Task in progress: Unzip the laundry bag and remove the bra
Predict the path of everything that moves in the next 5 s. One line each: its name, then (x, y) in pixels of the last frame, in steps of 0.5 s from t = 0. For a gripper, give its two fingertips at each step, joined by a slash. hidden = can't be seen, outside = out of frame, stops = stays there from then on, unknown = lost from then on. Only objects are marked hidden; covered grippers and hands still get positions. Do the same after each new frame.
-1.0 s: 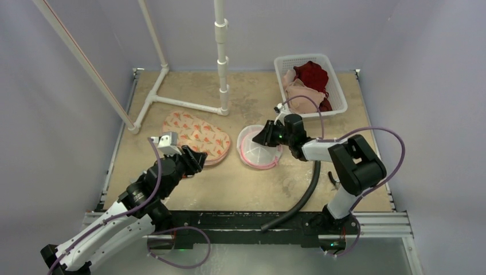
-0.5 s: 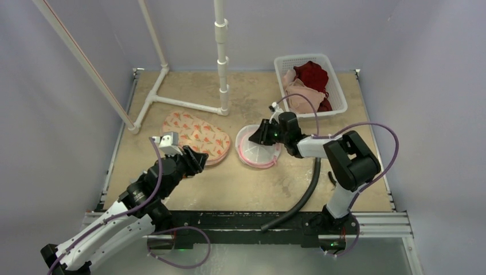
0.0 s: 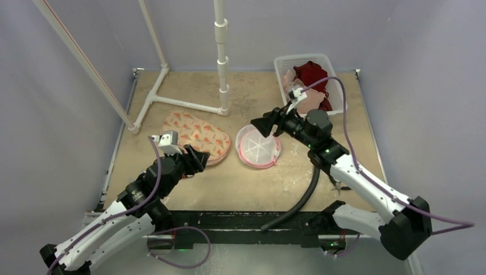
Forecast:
robot's left gripper: (196, 154)/(209, 153) (187, 141)/(209, 137) (171, 137)/(196, 131) (149, 145)/(170, 134) (155, 137)/(177, 130) (153, 137)/(175, 130) (157, 132)/(180, 128) stops
robot's right gripper: (252, 120)/(264, 114) (267, 142)/(280, 134) (268, 138)/(283, 130) (276, 130)/(293, 123) (282, 131)/(301, 127) (277, 133)/(295, 127) (276, 128)/(293, 125) (300, 114)/(323, 118) (315, 125)/(337, 130) (309, 140)/(330, 140) (312, 131)/(333, 133)

